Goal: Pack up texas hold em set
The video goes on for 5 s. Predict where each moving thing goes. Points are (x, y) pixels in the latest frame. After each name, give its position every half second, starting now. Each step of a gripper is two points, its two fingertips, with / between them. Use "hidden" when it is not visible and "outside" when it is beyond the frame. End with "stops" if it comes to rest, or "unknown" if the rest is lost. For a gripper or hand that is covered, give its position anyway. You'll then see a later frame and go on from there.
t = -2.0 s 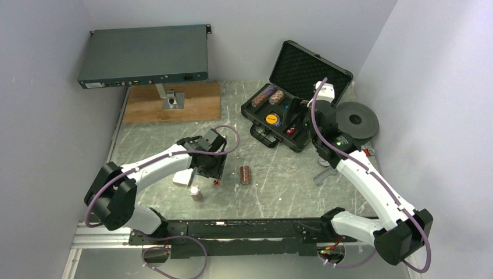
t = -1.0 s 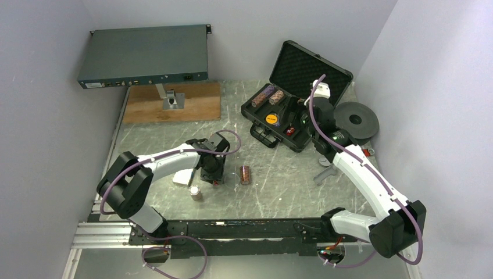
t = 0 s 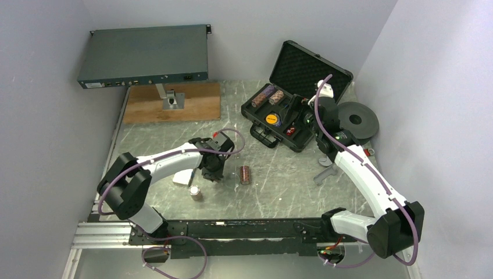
robot's left gripper: (214, 180)/(218, 181) (230, 147)/(234, 148) (258, 125)/(262, 126) (281, 114)/(284, 116) (288, 110)/(290, 112) (298, 113)/(300, 115) (296, 116)/(298, 118) (296, 117)/(298, 119) (295, 116)/(299, 120) (294, 116)/(300, 121) (278, 108)/(287, 115)
robot's right gripper: (282, 111)/(301, 116) (290, 71)/(312, 76) (303, 43)/(327, 48) (294, 54)/(316, 57) (290, 58)/(312, 61) (289, 60)/(311, 63) stops

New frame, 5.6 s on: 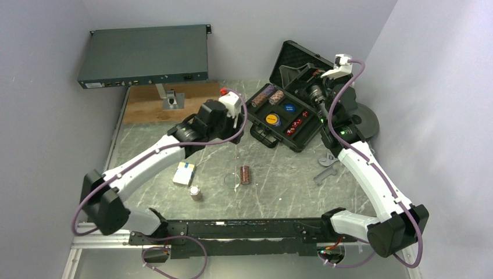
brown and white poker chip stack: (196, 193) (196, 193) (196, 193) (196, 193) (196, 193) (196, 193) (196, 193) (196, 192) (203, 176) (206, 158) (215, 147)
robot's left gripper: (227, 126)/(243, 132) (197, 157)/(215, 161) (188, 176)/(208, 180) (186, 186)/(203, 190) (187, 191)/(203, 194) (187, 192)/(202, 194) (189, 193)/(202, 195) (191, 193)/(201, 194) (197, 173)/(206, 175) (197, 158)/(206, 159) (209, 146)/(217, 148)
robot's right gripper: (282, 66)/(302, 69) (282, 66)/(302, 70) (283, 66)/(303, 70) (285, 66)/(305, 70) (286, 67)/(306, 71) (287, 66)/(308, 71) (288, 67)/(309, 71) (288, 67)/(309, 72) (277, 75)/(299, 72) (247, 131)/(248, 112) (237, 152)/(228, 132)

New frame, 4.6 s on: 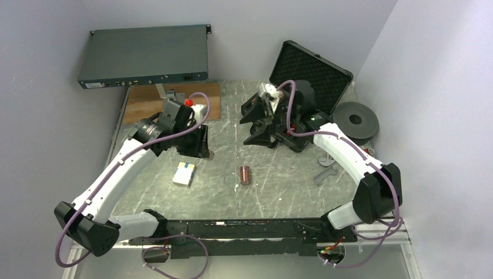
brown and white poker chip stack: (207, 154) (218, 146) (224, 142) (225, 139) (225, 139) (226, 139) hidden hidden hidden hidden (260, 104)
robot's left gripper: (199, 154)/(209, 156) (212, 145)/(220, 148) (218, 139)/(224, 144) (218, 139)/(225, 144) (214, 133)/(228, 144) (189, 121)/(211, 132) (167, 128)/(192, 133) stops
robot's right gripper: (243, 142)/(239, 122) (235, 151)/(226, 133) (228, 148)/(221, 135) (225, 147)/(220, 139) (224, 148)/(220, 140) (220, 139)/(220, 132) (220, 105)/(227, 103) (245, 95)/(253, 99) (254, 94)/(261, 101) (258, 91)/(263, 98) (259, 100)/(264, 107)

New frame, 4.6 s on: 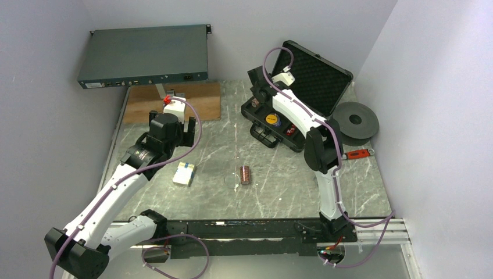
robot's left gripper: (164, 127)/(189, 131) (164, 127)/(189, 131) (165, 128)/(189, 132) (165, 128)/(189, 132) (165, 128)/(189, 132) (165, 128)/(189, 132) (165, 128)/(189, 132) (165, 128)/(189, 132) (169, 143)/(193, 147) (169, 167)/(192, 167) (169, 172)/(192, 170)
robot's right gripper: (258, 91)/(263, 98) (259, 100)/(264, 107) (261, 101)/(266, 108) (262, 100)/(267, 107) (261, 101)/(266, 107) (260, 98)/(269, 109) (260, 100)/(270, 111) (259, 88)/(270, 98) (254, 91)/(266, 99) (253, 89)/(264, 95) (255, 88)/(264, 94)

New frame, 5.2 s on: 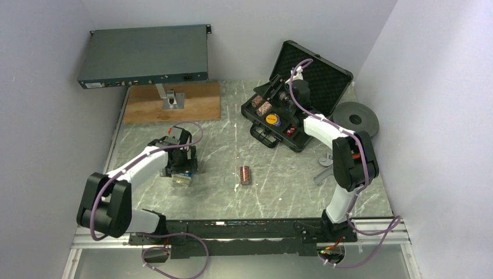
blue and white card box: (183, 176) (186, 173) (210, 155) (228, 144) stops
robot's left gripper: (171, 175)/(193, 173) (180, 177)/(195, 174) (202, 160)/(216, 155) (220, 148)/(235, 142) (218, 128)/(238, 123) (177, 97)/(202, 98) (155, 105)/(182, 105) (144, 106)/(172, 104) stops
robot's right gripper: (255, 89)/(263, 95) (255, 90)/(263, 95) (256, 90)/(263, 96) (259, 92)/(267, 98) (258, 90)/(267, 94) (252, 84)/(269, 87) (229, 93)/(250, 91) (223, 130)/(242, 129) (221, 140)/(241, 140) (220, 143)/(239, 143) (221, 147)/(237, 146)

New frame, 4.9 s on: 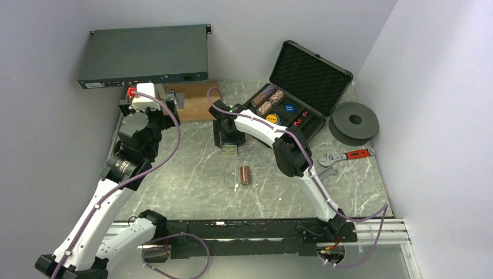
blue and white card box: (230, 143) (228, 144) (229, 138) (243, 133) hidden (266, 106) (277, 98) (285, 96) (287, 100) stops
robot's right gripper: (221, 147)/(237, 146) (222, 147)/(236, 145) (221, 142)/(235, 137) (234, 136)/(246, 127) (256, 113)/(269, 106) (268, 117)/(279, 108) (278, 108)/(287, 98) (286, 105)/(295, 96) (288, 108)/(296, 99) stops

